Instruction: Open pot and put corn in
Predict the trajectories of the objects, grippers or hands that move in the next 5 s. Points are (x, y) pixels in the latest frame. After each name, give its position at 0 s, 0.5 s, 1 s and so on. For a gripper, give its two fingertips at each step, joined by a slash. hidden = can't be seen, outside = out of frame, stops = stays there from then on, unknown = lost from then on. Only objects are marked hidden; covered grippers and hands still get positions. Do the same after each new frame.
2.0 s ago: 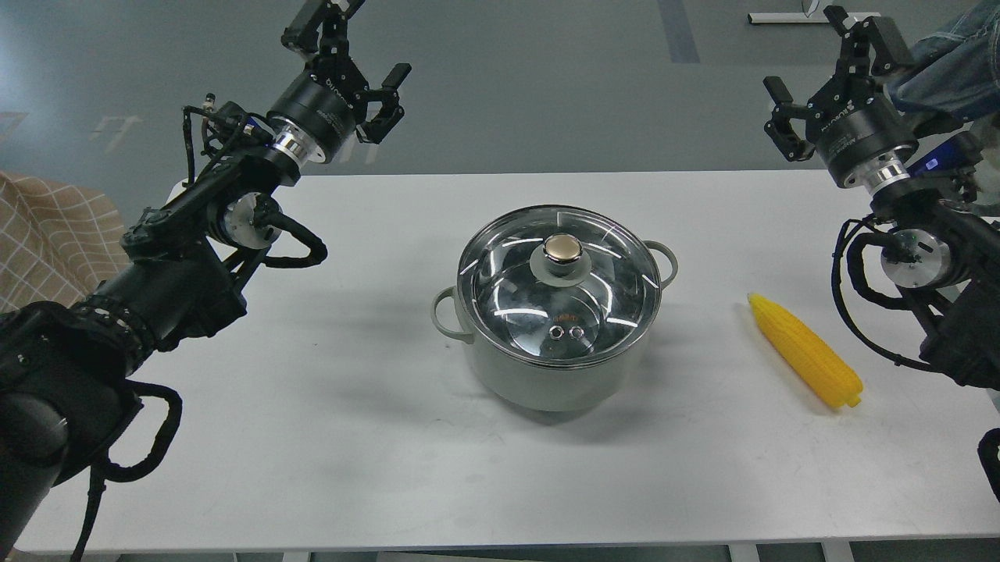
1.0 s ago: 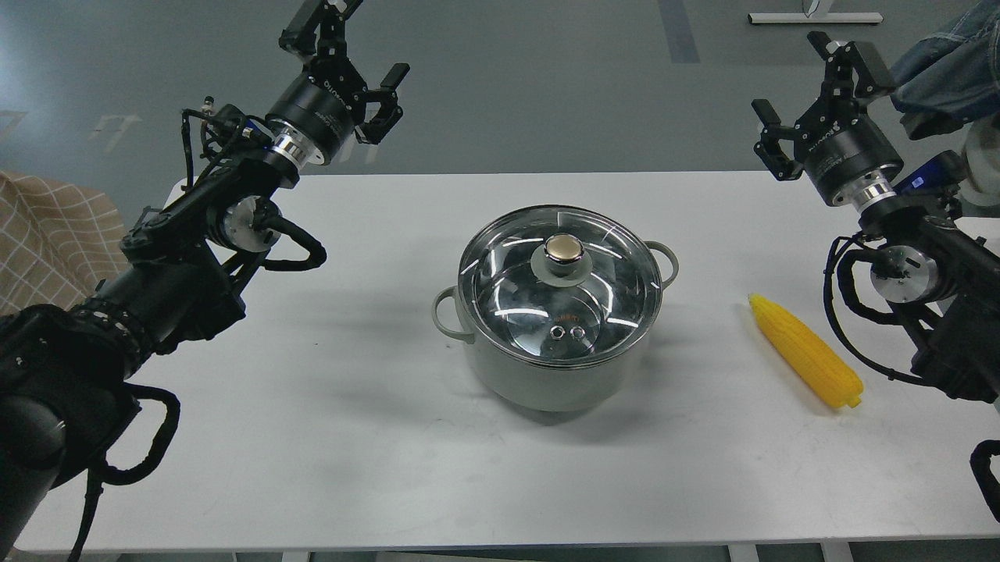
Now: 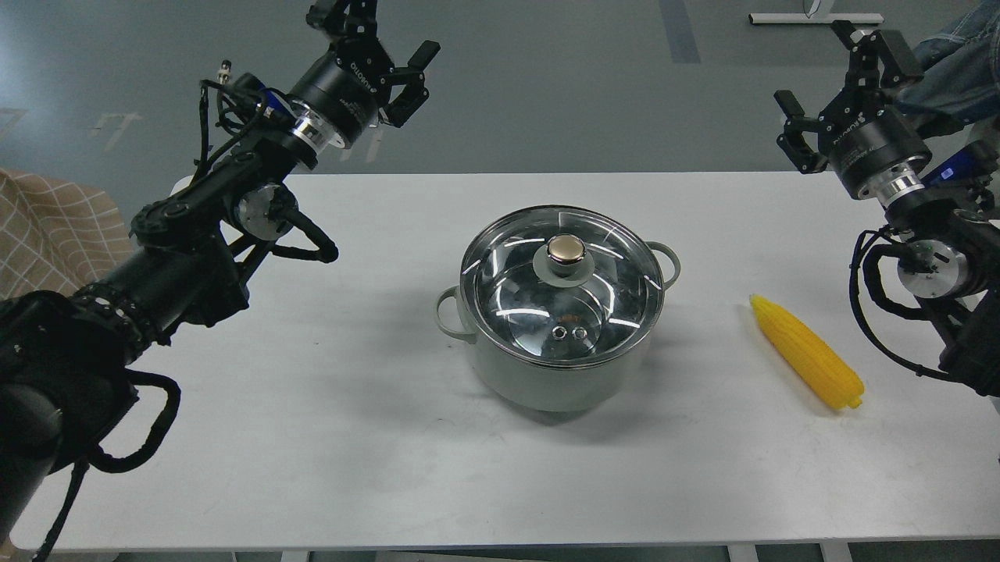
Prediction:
glass pot lid: (559, 284) (559, 284) (559, 284) (559, 284) (559, 284) (488, 158) (309, 213) (259, 273) (254, 296) (251, 318) (248, 331)
robot's left gripper: outside/(428, 46) (582, 45)/(546, 49) (599, 255)/(571, 193) (586, 279)/(560, 231) (579, 251)/(579, 251) (518, 124)/(518, 124) (311, 168)/(311, 168) (258, 242)/(258, 242) (245, 281)/(245, 281) (249, 295)/(244, 293) (266, 308)/(224, 294)
robot's right gripper: (832, 31)/(778, 95) (864, 37)/(809, 101) (874, 59)/(820, 122) (869, 68)/(815, 130) (863, 76)/(810, 137) (861, 76)/(808, 137) (857, 85)/(806, 146) (856, 91)/(805, 150) (854, 100)/(804, 158) stops

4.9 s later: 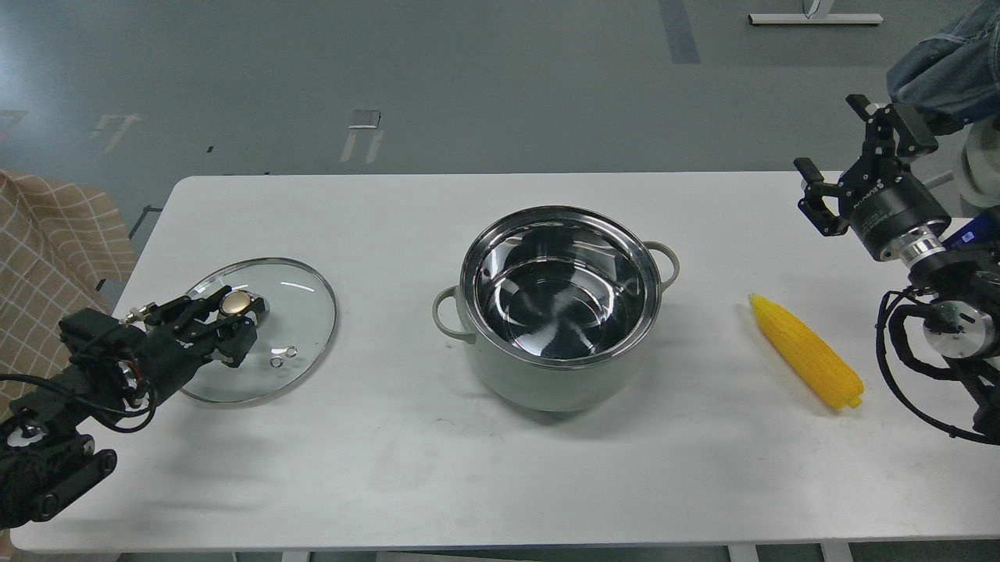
yellow corn cob: (808, 353) (808, 353) (808, 353) (808, 353) (808, 353) (805, 352) (795, 287) (770, 135) (648, 156) (603, 239) (578, 271)
robot's left gripper: (265, 310)/(225, 297) (265, 246)/(223, 234) outside/(244, 41) outside/(273, 17) outside/(286, 10) outside outside/(287, 1) outside/(290, 11) outside/(298, 17) stops
robot's right gripper: (847, 104)/(798, 162) (851, 103)/(801, 162) (812, 123)/(818, 171) (811, 301)/(863, 290) (792, 347)/(840, 327) (784, 362)/(789, 360) (801, 310)/(804, 308) (774, 129)/(779, 125) (595, 175)/(599, 170) (584, 271)/(591, 260) (559, 300)/(577, 274)

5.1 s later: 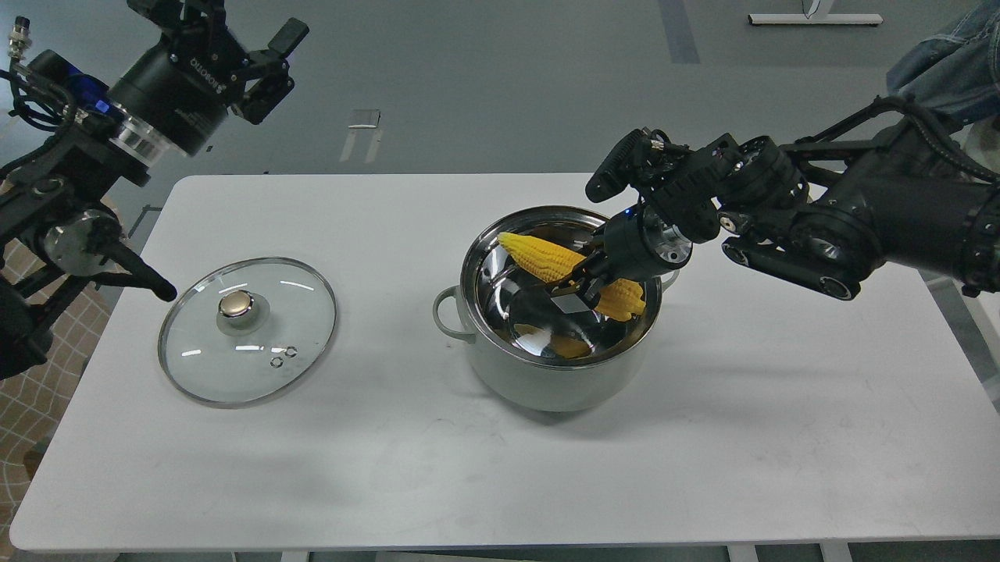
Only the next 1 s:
yellow corn cob: (573, 275) (570, 287) (566, 306)
robot's right gripper: (557, 302)/(578, 272) (551, 306)/(579, 266) (541, 86)/(594, 58)

